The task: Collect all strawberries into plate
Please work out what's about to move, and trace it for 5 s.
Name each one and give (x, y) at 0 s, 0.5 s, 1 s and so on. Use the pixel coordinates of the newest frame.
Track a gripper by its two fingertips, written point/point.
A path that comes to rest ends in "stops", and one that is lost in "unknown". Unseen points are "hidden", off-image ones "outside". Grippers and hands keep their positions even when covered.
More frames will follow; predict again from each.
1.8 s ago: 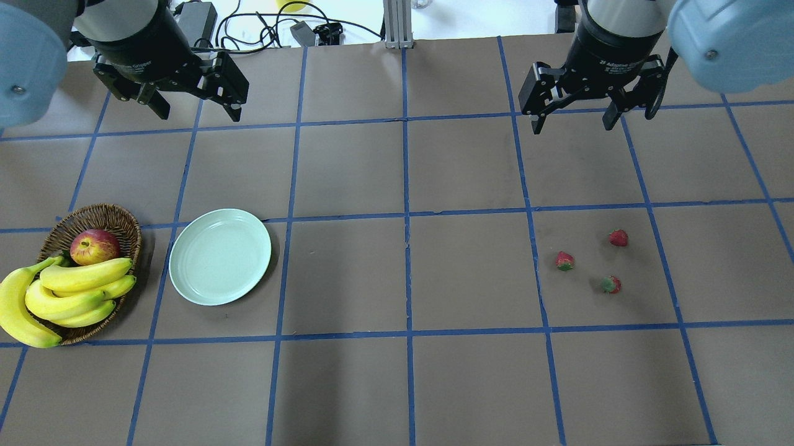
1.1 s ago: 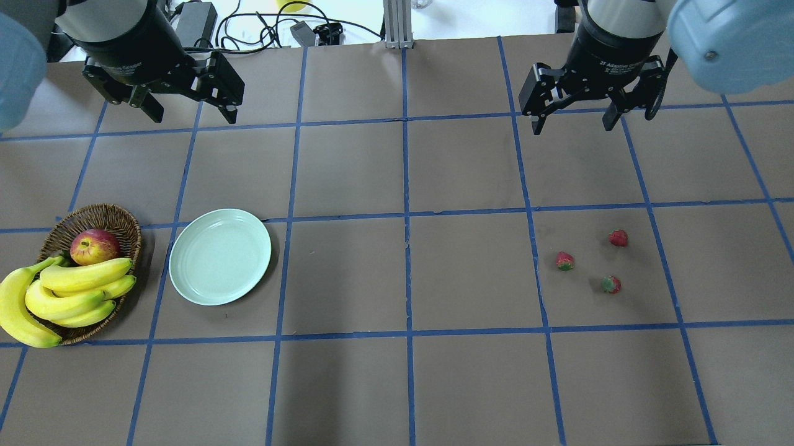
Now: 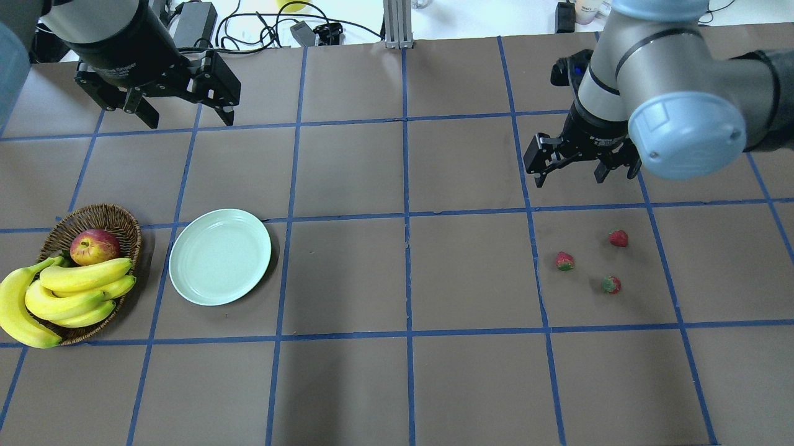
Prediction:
red strawberry: (564, 261) (564, 261) (564, 261) (560, 261) (555, 259) (469, 242) (389, 229) (380, 235) stops
robot's left gripper: (160, 123)/(229, 120) (160, 120)/(229, 116) (161, 117)/(229, 114) (161, 117)/(229, 114) (161, 117)/(229, 114) (161, 117)/(229, 114) (159, 117)/(228, 114) (160, 117)/(228, 114) (161, 117)/(229, 114) (185, 122)/(250, 118) (273, 143)/(326, 142)
robot's right gripper: (539, 182)/(594, 179) (538, 239)/(585, 239) (536, 262)/(574, 261) (548, 264)/(564, 264) (536, 259)/(552, 259) (455, 244)/(471, 247) (379, 228)/(395, 233) (365, 232)/(393, 239) (376, 218)/(420, 226) (476, 203)/(525, 207) (571, 212)/(621, 206)

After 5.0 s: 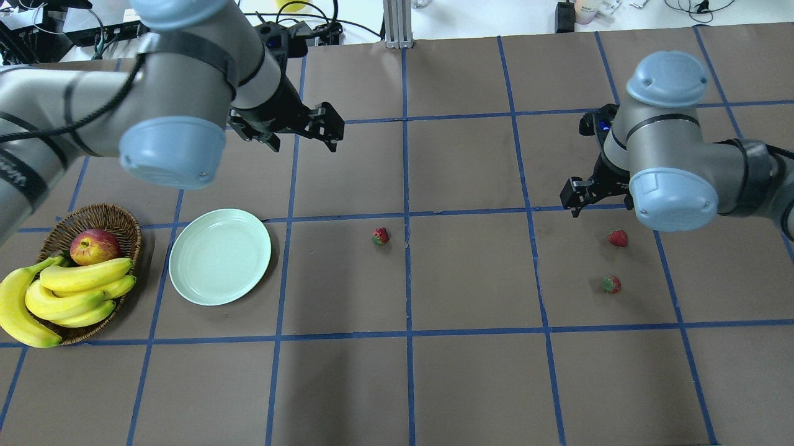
red strawberry: (381, 237) (381, 237) (381, 237) (381, 237) (382, 233) (355, 214) (301, 201) (248, 221) (217, 237) hidden hidden
red strawberry: (618, 238) (618, 238) (618, 238) (618, 238) (592, 228) (527, 225) (450, 231) (408, 239) (386, 244) stops
robot's left gripper: (281, 147)/(333, 146) (343, 195)/(385, 199) (361, 222)/(398, 226) (367, 238)/(399, 241) (376, 238)/(392, 240) (365, 220)/(380, 222) (283, 187)/(298, 189) (232, 219)/(247, 221) (214, 238)/(228, 239) (203, 223)/(241, 227) (286, 226)/(331, 223)
robot's right gripper: (576, 213)/(625, 207) (606, 232)/(651, 227) (603, 240)/(639, 237) (606, 241)/(622, 240) (598, 231)/(613, 230) (524, 227)/(540, 228) (419, 230)/(434, 233) (376, 234)/(391, 237) (368, 227)/(408, 235) (449, 195)/(495, 202) (553, 219)/(602, 221)

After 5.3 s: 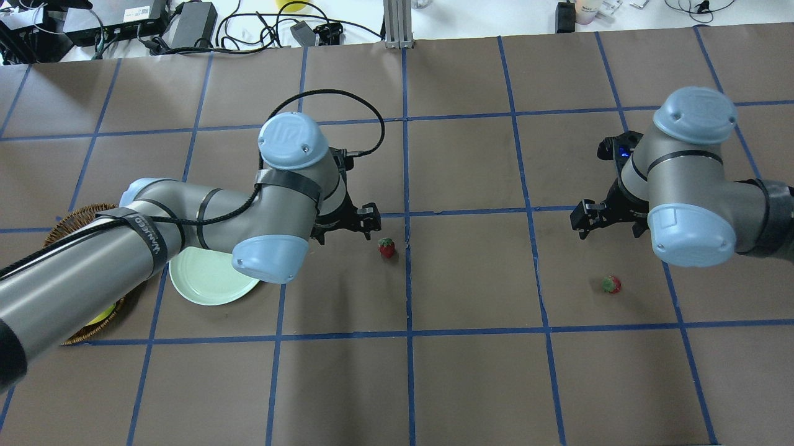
red strawberry: (387, 248) (387, 248) (387, 249) (362, 241) (310, 226) (258, 210) (219, 241) (227, 253) (225, 255) hidden hidden
red strawberry: (610, 285) (610, 285) (612, 285) (590, 276) (541, 256) (492, 236) (393, 235) (358, 254) (360, 260) stops
robot's left gripper: (335, 244)/(377, 239) (360, 249)/(400, 244) (367, 248)/(403, 242) (381, 249)/(397, 246) (342, 217)/(358, 216) (241, 214)/(257, 215) (208, 243)/(223, 244) (197, 242)/(223, 243) (191, 223)/(236, 225) (260, 220)/(307, 215) (327, 246)/(372, 236)
robot's right gripper: (586, 242)/(636, 241) (589, 275)/(635, 271) (590, 288)/(627, 283) (600, 282)/(618, 280) (566, 253)/(582, 252) (459, 233)/(474, 235) (373, 230)/(387, 233) (348, 243)/(376, 247) (356, 231)/(402, 235) (429, 185)/(483, 192) (488, 170)/(553, 171)

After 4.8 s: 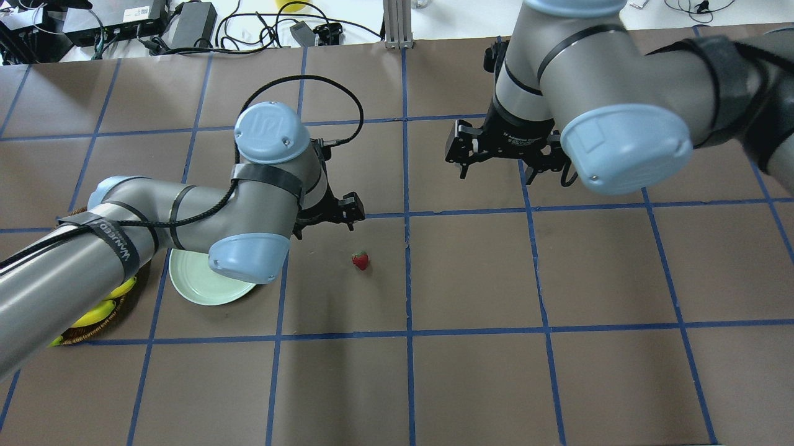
red strawberry: (360, 260) (360, 260) (360, 260) (362, 257) (353, 241) (277, 231) (232, 226) (236, 232) (240, 237) stops
robot's left gripper: (301, 233)/(348, 225) (340, 254)/(384, 244) (347, 260)/(384, 254) (356, 259)/(374, 258) (346, 235)/(361, 234) (264, 209)/(279, 209) (227, 231)/(242, 232) (220, 224)/(244, 226) (181, 160)/(234, 161) (194, 134)/(260, 134) (180, 113)/(248, 114)
robot's right gripper: (465, 174)/(524, 180) (495, 161)/(562, 154) (515, 100)/(583, 97) (532, 93)/(603, 97) (534, 95)/(605, 100) (543, 114)/(616, 118) (530, 130)/(603, 137) (524, 136)/(595, 146) (549, 118)/(618, 133) (541, 121)/(610, 133) (518, 133)/(586, 141)

